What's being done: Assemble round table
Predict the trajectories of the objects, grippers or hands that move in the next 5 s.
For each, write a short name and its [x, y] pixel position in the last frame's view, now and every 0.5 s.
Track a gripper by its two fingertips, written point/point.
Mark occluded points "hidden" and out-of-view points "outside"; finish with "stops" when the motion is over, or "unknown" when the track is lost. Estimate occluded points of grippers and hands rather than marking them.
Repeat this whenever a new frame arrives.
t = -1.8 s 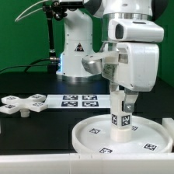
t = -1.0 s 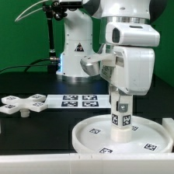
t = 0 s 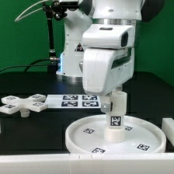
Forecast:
white round tabletop: [116, 138] [114, 138] [112, 138] stops
white cylindrical table leg: [116, 113] [113, 114] [111, 114] [111, 114] [111, 114] [111, 114] [112, 114] stops
gripper: [108, 111]/[114, 105] [102, 110]/[117, 106] [99, 110]/[119, 107] [101, 108]/[122, 108] [106, 107]/[123, 109] [114, 107]/[126, 112] [117, 107]/[127, 112] [112, 105]/[138, 110] [107, 107]/[138, 107] [98, 111]/[130, 106] [101, 112]/[127, 104]

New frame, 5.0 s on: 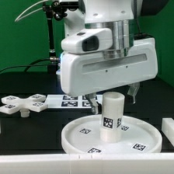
white cylindrical table leg: [113, 114] [113, 114] [113, 114] [113, 114] [112, 114] [112, 114] [111, 114] [109, 114] [110, 114] [112, 114] [114, 114]
gripper: [101, 112]/[127, 104] [109, 113]/[124, 103] [112, 114]/[115, 103] [120, 114]/[111, 103] [119, 113]/[108, 104] [117, 113]/[108, 105] [112, 112]/[108, 105] [107, 113]/[111, 106] [103, 112]/[115, 106] [104, 110]/[122, 107] [105, 109]/[126, 108]

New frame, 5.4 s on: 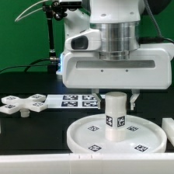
white round tabletop: [117, 137] [120, 137] [122, 137] [122, 137] [122, 137] [122, 136] [122, 135] [122, 136] [122, 137] stops
white cylindrical table leg: [116, 114] [120, 114] [122, 114] [122, 114] [122, 114] [123, 114] [124, 112] [123, 113] stops
gripper: [106, 108]/[126, 109] [112, 107]/[131, 110] [114, 106]/[128, 111] [122, 106]/[126, 113] [123, 106]/[125, 113] [119, 105]/[132, 114] [118, 101]/[148, 105] [115, 102]/[147, 102] [121, 95]/[154, 95] [106, 90]/[137, 88] [102, 93]/[133, 90]

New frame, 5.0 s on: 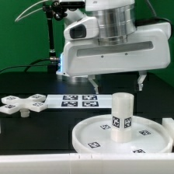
gripper: [102, 93]/[133, 90] [98, 94]/[129, 92] [58, 96]/[87, 94] [54, 98]/[84, 95] [25, 97]/[53, 97] [26, 97]/[53, 97] [9, 95]/[36, 95] [6, 97]/[33, 95] [5, 98]/[32, 95] [9, 101]/[36, 98] [10, 102]/[37, 99]

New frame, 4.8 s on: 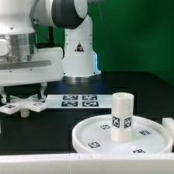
white cross-shaped table base: [24, 104] [24, 104] [24, 104] [24, 104] [24, 104] [36, 102] [65, 98] [84, 88] [98, 75] [109, 72] [120, 74]
gripper: [10, 102]/[36, 99] [10, 103]/[37, 100] [11, 104]/[37, 101] [11, 106]/[37, 104] [15, 107]/[33, 105] [23, 102]/[42, 100] [64, 96]/[83, 94] [66, 99]/[85, 97] [83, 77]/[104, 75] [91, 74]/[113, 72] [107, 77]/[130, 75]

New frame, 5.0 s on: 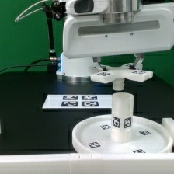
white cross-shaped table base: [120, 74] [121, 78] [121, 80] [123, 82] [124, 82] [125, 81] [123, 80] [124, 82] [123, 87] [123, 92] [123, 92]
gripper: [107, 77]/[130, 75] [108, 82]/[130, 80] [109, 83]/[132, 81] [110, 85]/[134, 83] [112, 85]/[136, 83] [112, 85]/[135, 83] [110, 83]/[133, 81] [111, 87]/[134, 84] [110, 91]/[133, 89] [110, 95]/[133, 92] [110, 95]/[133, 92]

